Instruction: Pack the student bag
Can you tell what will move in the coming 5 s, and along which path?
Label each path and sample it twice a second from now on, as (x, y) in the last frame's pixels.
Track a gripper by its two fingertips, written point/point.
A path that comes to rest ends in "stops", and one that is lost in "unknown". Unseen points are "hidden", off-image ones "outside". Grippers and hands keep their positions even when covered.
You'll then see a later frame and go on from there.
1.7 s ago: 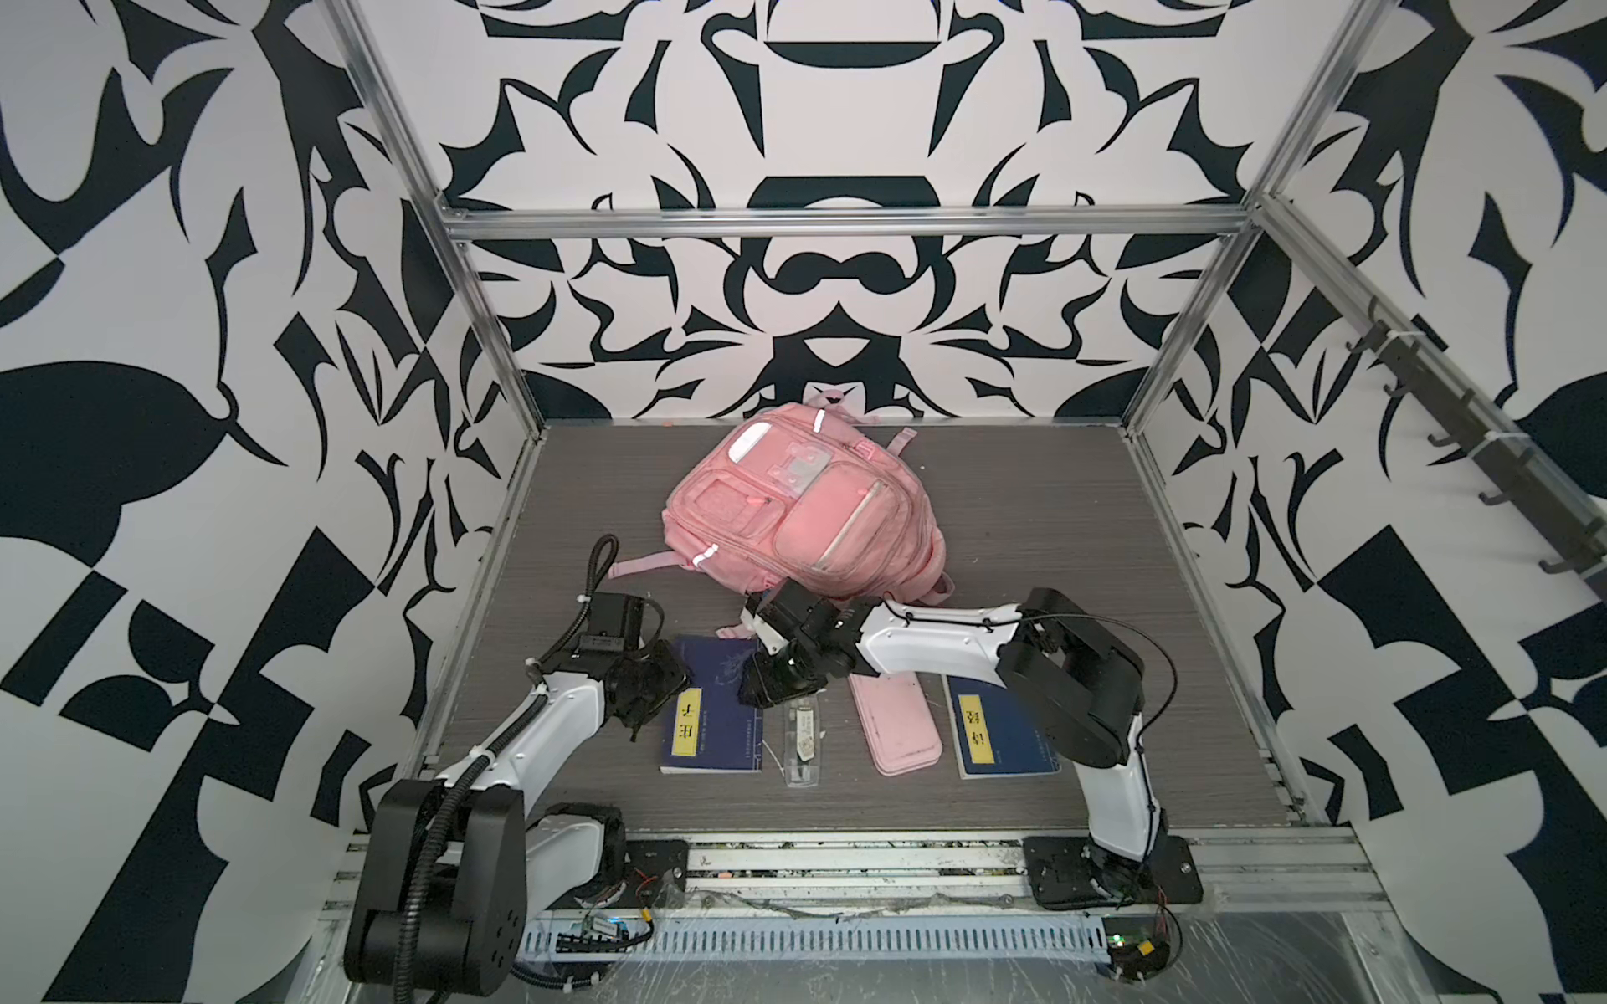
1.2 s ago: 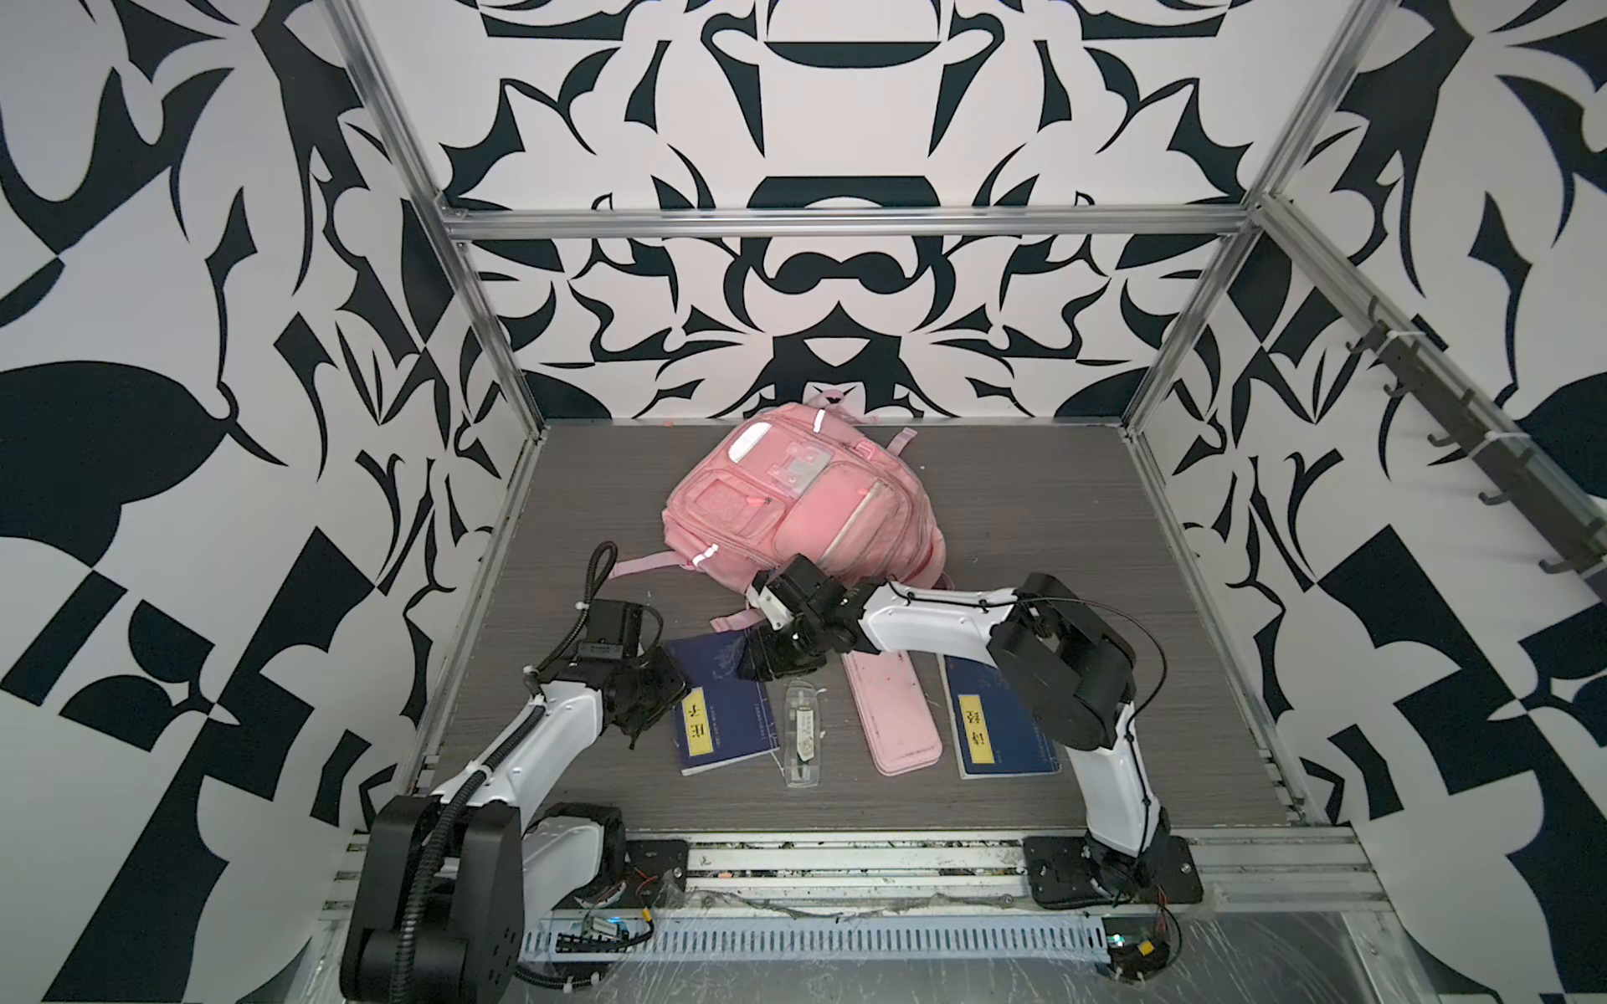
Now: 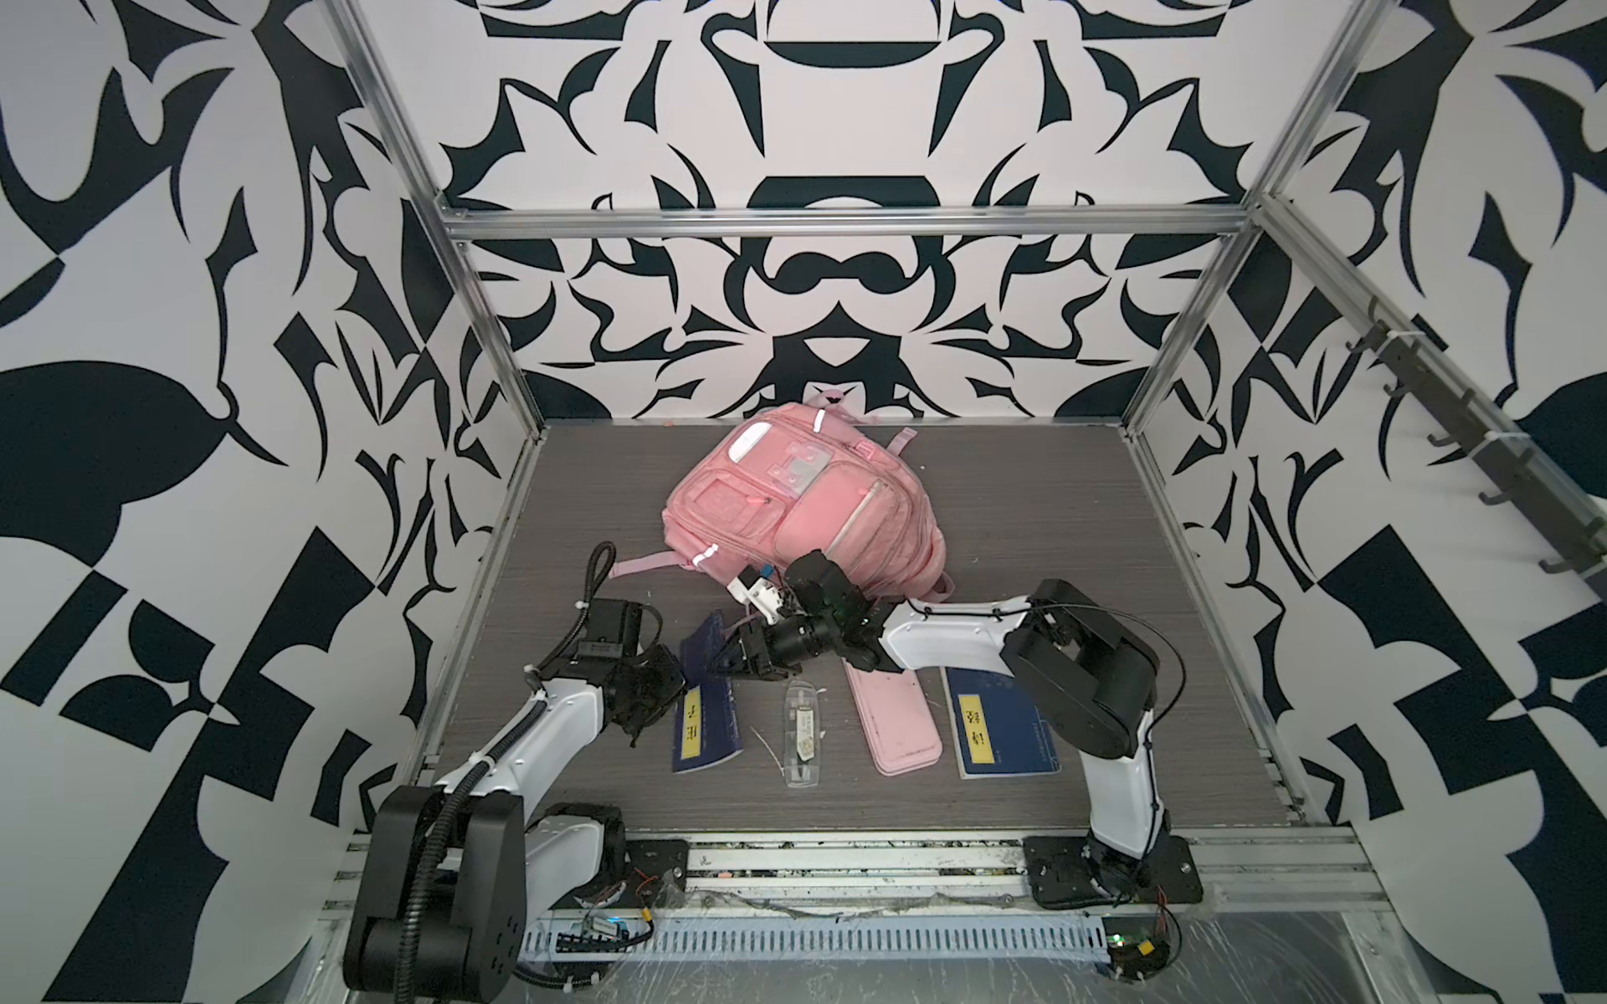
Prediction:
blue notebook with yellow label: (706, 693) (714, 699) (718, 696) (807, 630) (917, 548) (1000, 534) (1002, 541) (1002, 547) (1002, 545) (970, 537) (918, 525)
robot's left gripper: (677, 697)/(688, 687) (679, 698)/(690, 688) (669, 704)/(693, 682) (652, 648)/(689, 624) (731, 582)/(774, 575) (823, 550)/(860, 566) (828, 547)/(859, 565) (847, 554)/(848, 554) (831, 508)/(833, 508) (816, 490)/(817, 490) (818, 487)/(820, 487)
robot's right gripper: (706, 672)/(721, 675) (727, 689)/(742, 690) (734, 687)/(737, 687) (773, 610)/(776, 611) (924, 542)/(926, 544) (1015, 539)/(1017, 541) (1018, 544)/(1020, 546) (1020, 550)/(1022, 553) (1019, 551)/(1021, 553) (1016, 532)/(1017, 535) (953, 536)/(954, 538)

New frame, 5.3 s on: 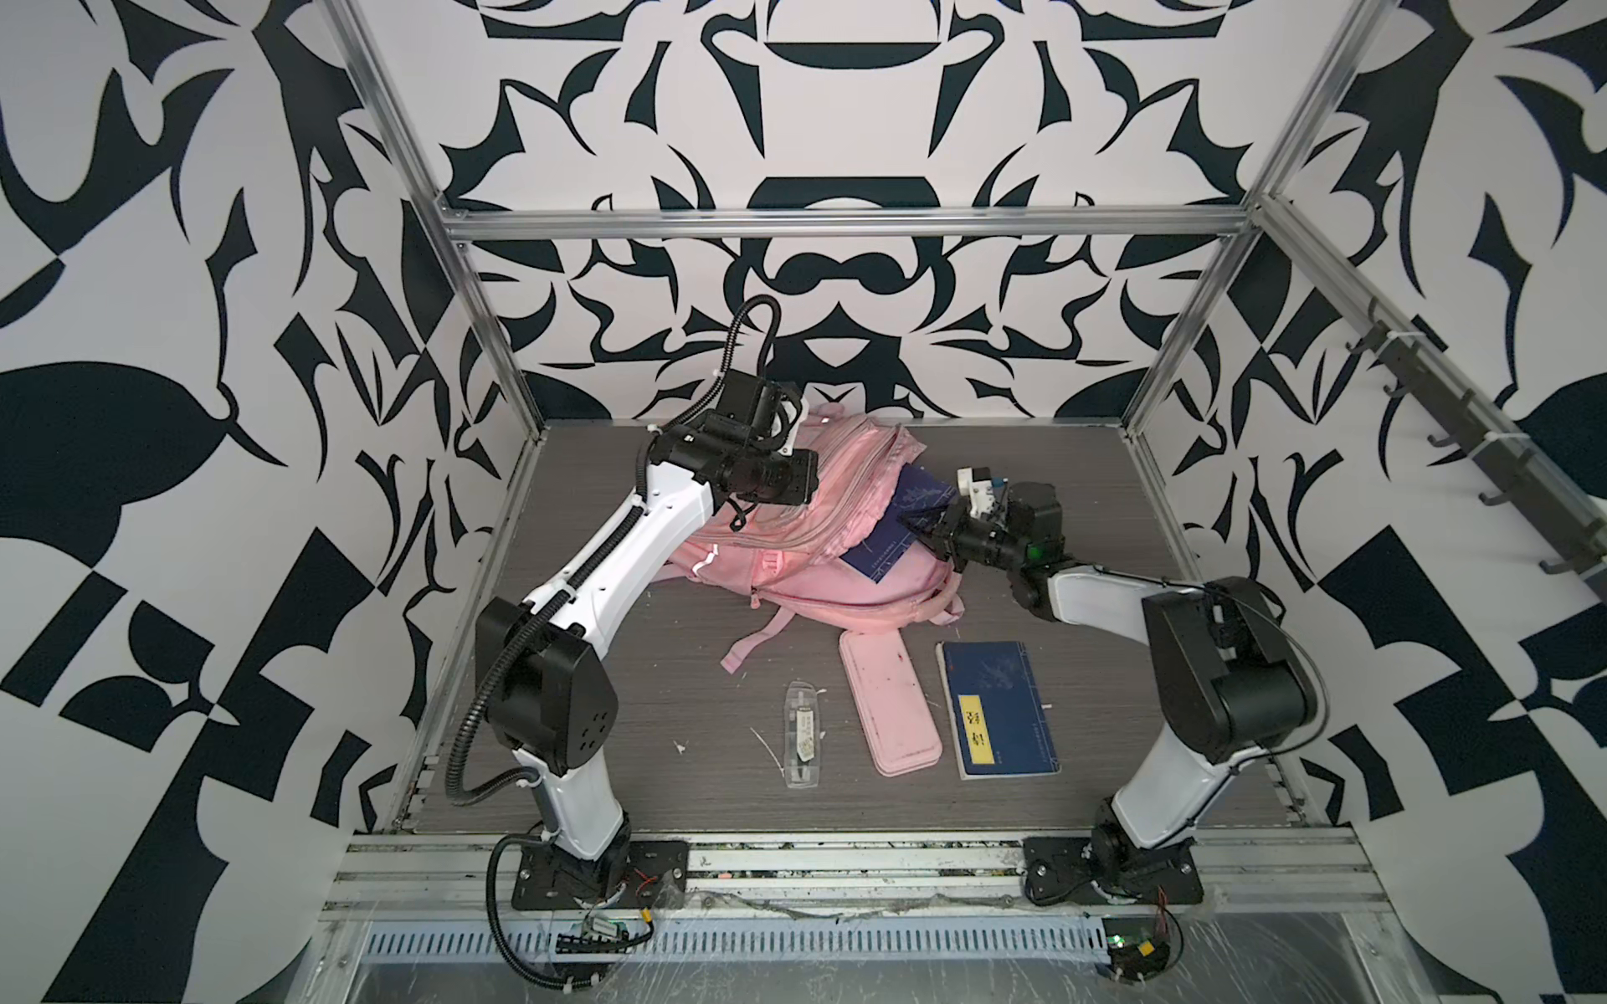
pink backpack: (813, 520) (811, 520) (811, 520) (793, 515) (776, 511) (758, 507) (754, 505) stops
blue notebook with yellow label: (997, 708) (997, 708) (997, 708) (997, 708) (997, 708) (997, 708) (997, 708) (997, 708) (997, 708) (993, 706) (972, 677)
robot's left gripper: (812, 482)/(813, 482) (810, 480)/(811, 480) (814, 485)/(815, 485) (802, 481)/(804, 481) (772, 481)/(774, 480) (775, 504)/(777, 504) (770, 519)/(801, 524) (883, 611)/(917, 617) (927, 665)/(960, 670) (940, 670)/(964, 672) (940, 624)/(959, 623)
robot's right gripper: (900, 518)/(900, 521) (826, 509)/(827, 511) (801, 504)/(803, 508) (808, 507)/(827, 521) (875, 553)/(898, 562) (949, 618)/(982, 626) (992, 641)/(1034, 651) (1004, 676)/(1045, 691) (1014, 687)/(1052, 707) (1017, 691)/(1036, 701) (999, 672)/(1016, 682)

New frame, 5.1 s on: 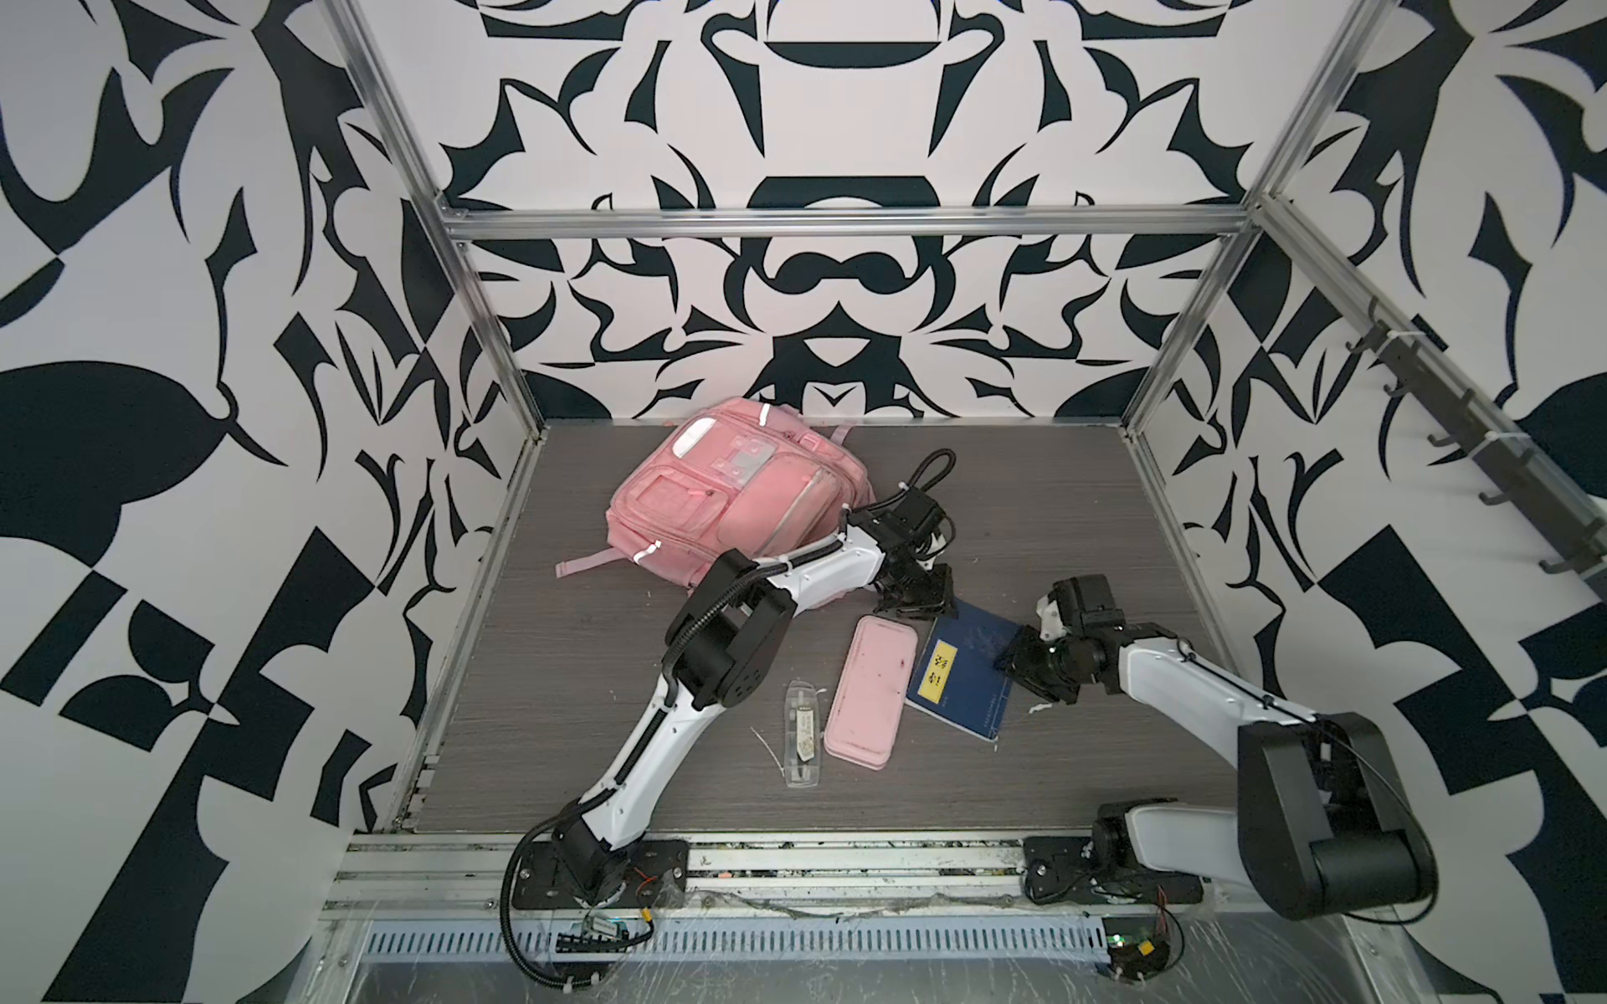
blue notebook with yellow label: (967, 670) (965, 667) (959, 661) (961, 656) (968, 662) (969, 662) (969, 660) (962, 648) (962, 638) (974, 640) (982, 627)
robot's right gripper: (995, 666)/(1013, 677) (990, 676)/(1014, 691) (980, 662)/(1002, 679) (983, 643)/(1003, 660) (988, 650)/(1011, 669) (994, 670)/(1022, 692) (986, 661)/(1012, 682) (983, 644)/(1003, 664) (982, 626)/(999, 645) (983, 629)/(994, 642) (994, 626)/(996, 628)

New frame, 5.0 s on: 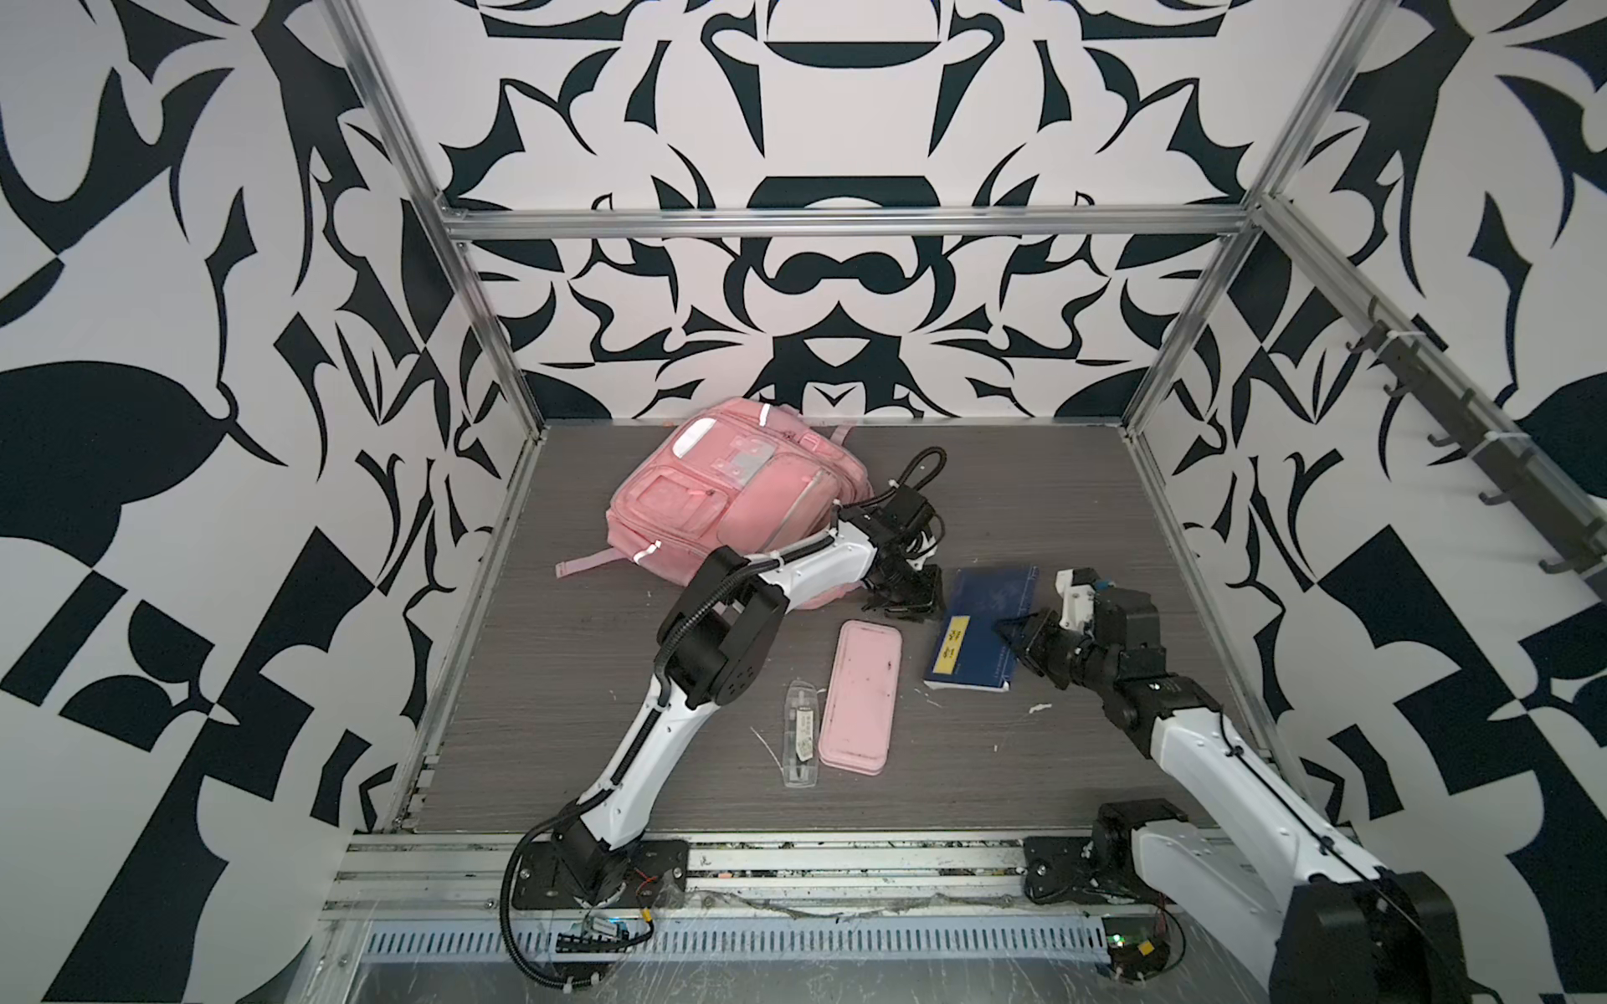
blue notebook with yellow label: (982, 627) (984, 616) (986, 604) (987, 599) (982, 597) (957, 572) (898, 528) (841, 494) (819, 487) hidden hidden
robot's left gripper: (923, 617)/(943, 617) (880, 548)/(914, 554) (817, 551)/(849, 565) (814, 548)/(836, 559) (827, 548)/(828, 549) (830, 489)/(831, 490) (828, 466)/(829, 466) (826, 459)/(826, 459) (826, 458)/(827, 458) (830, 462)/(831, 462) (821, 450)/(822, 451)
robot's right gripper: (994, 626)/(996, 628) (1005, 585)/(1007, 587) (1003, 588)/(1006, 590) (1001, 597)/(1004, 599) (1001, 601)/(1003, 602) (985, 584)/(987, 586) (914, 516)/(916, 517) (841, 485)/(842, 488) (788, 476)/(789, 479) (755, 479)/(758, 483) (750, 485)/(775, 506)

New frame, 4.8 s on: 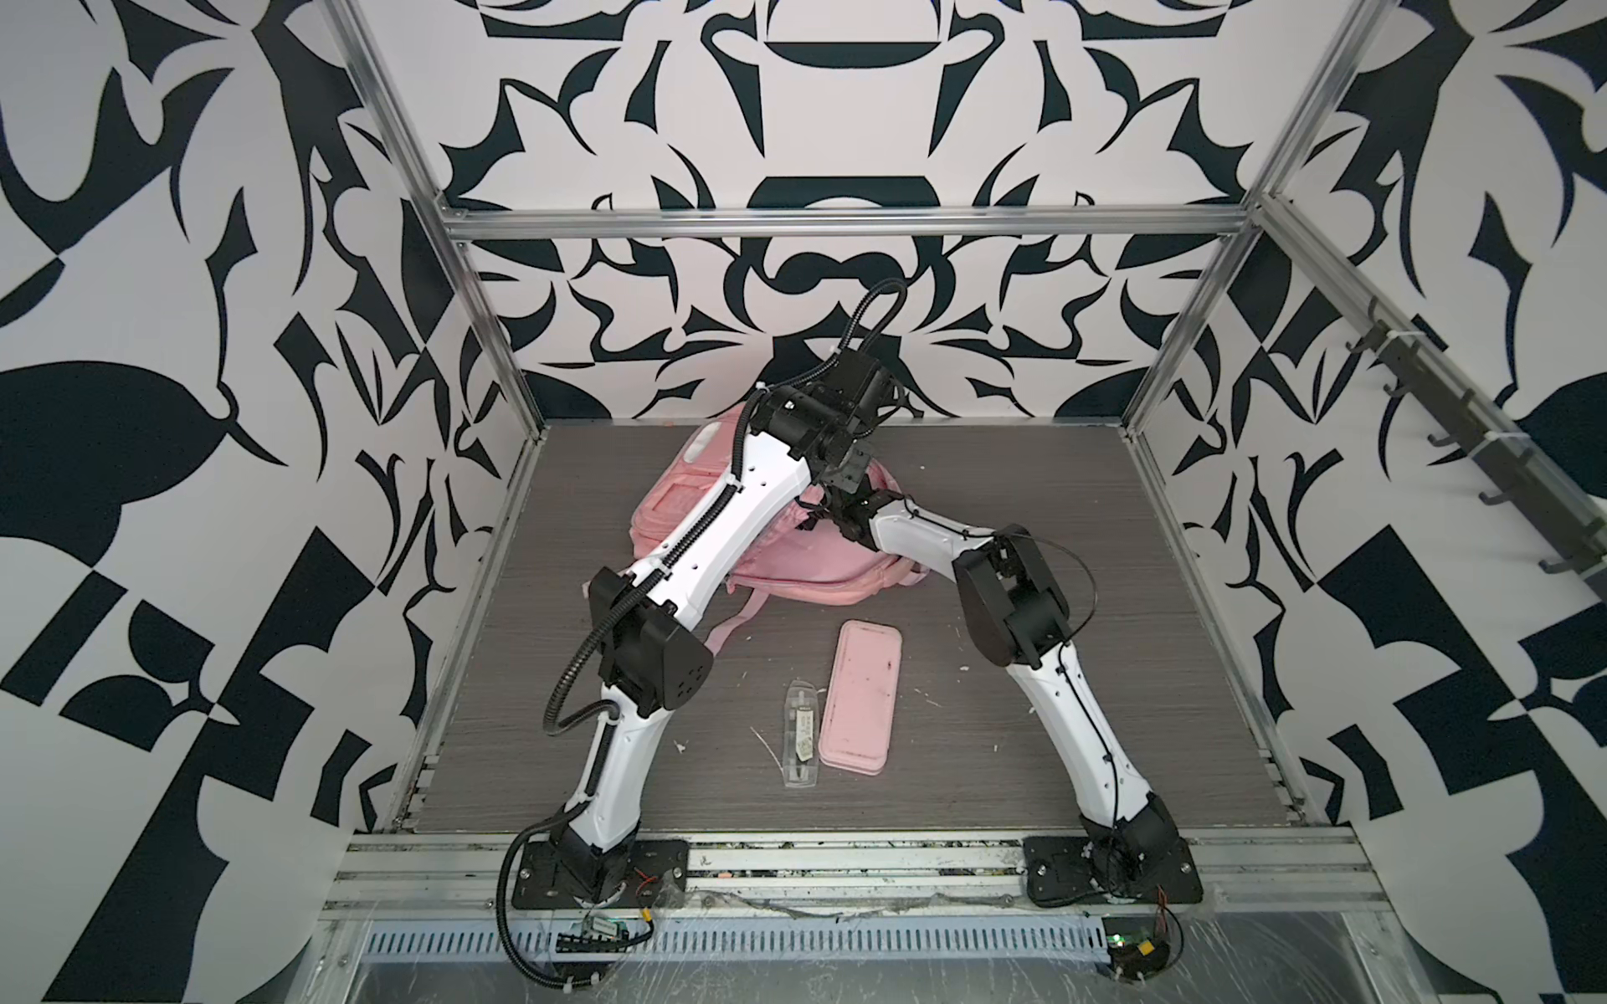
robot's left gripper: (828, 458)/(828, 458) (819, 448)/(820, 448) (821, 451)/(822, 452) (848, 476)/(850, 477) (880, 506)/(904, 519) (807, 543)/(844, 550) (698, 598)/(728, 578) (692, 608)/(712, 581) (708, 589)/(713, 583) (715, 580)/(717, 578) (720, 577)/(722, 574)
robot's right gripper: (748, 482)/(765, 501) (759, 498)/(782, 514) (753, 508)/(769, 521) (839, 557)/(859, 568) (914, 596)/(940, 602) (902, 623)/(931, 621) (828, 642)/(854, 632) (761, 636)/(781, 629) (743, 640)/(765, 633) (729, 617)/(756, 609) (737, 597)/(763, 590)

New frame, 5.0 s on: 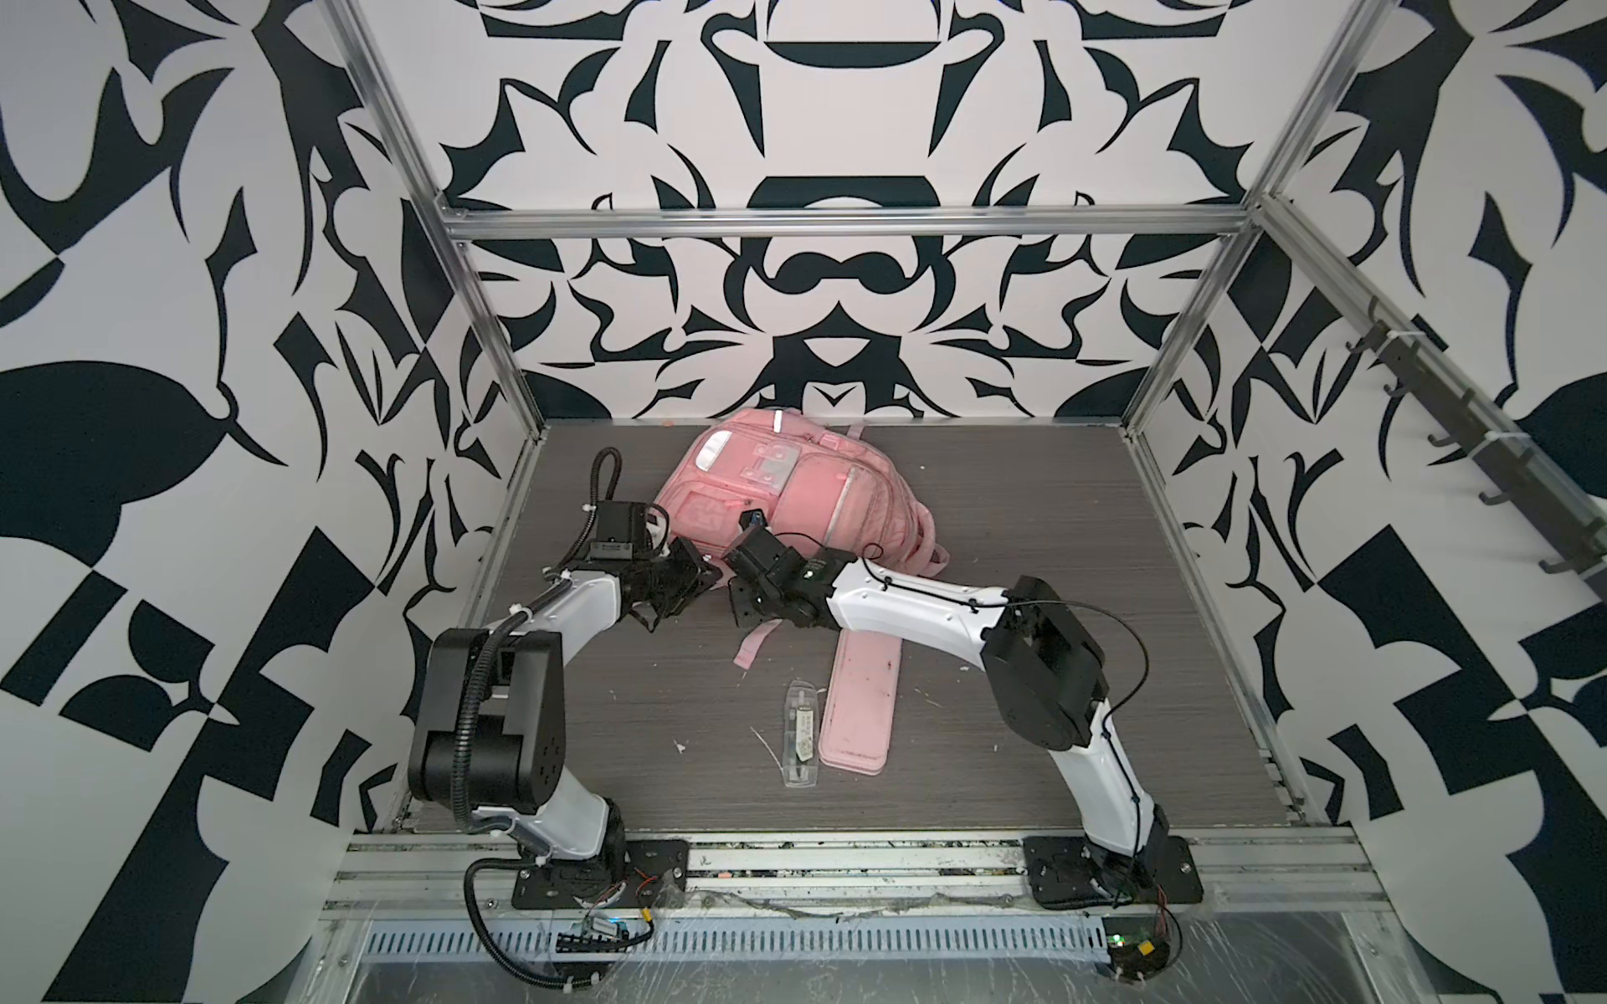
robot's left gripper: (720, 577)/(722, 574) (722, 579)/(725, 576) (722, 581)/(724, 578) (720, 576)/(723, 573) (715, 570)/(718, 567) (699, 573)/(701, 570) (710, 567)/(718, 556) (715, 537)/(735, 514) (728, 620)/(753, 597) stops
robot's right gripper: (737, 597)/(763, 590) (745, 597)/(766, 591) (758, 596)/(767, 593) (764, 594)/(767, 593) (781, 614)/(783, 613) (871, 616)/(873, 616) (882, 612)/(884, 612) (835, 605)/(838, 605) (790, 621)/(792, 620) (769, 630)/(771, 629) (765, 632)/(768, 631)

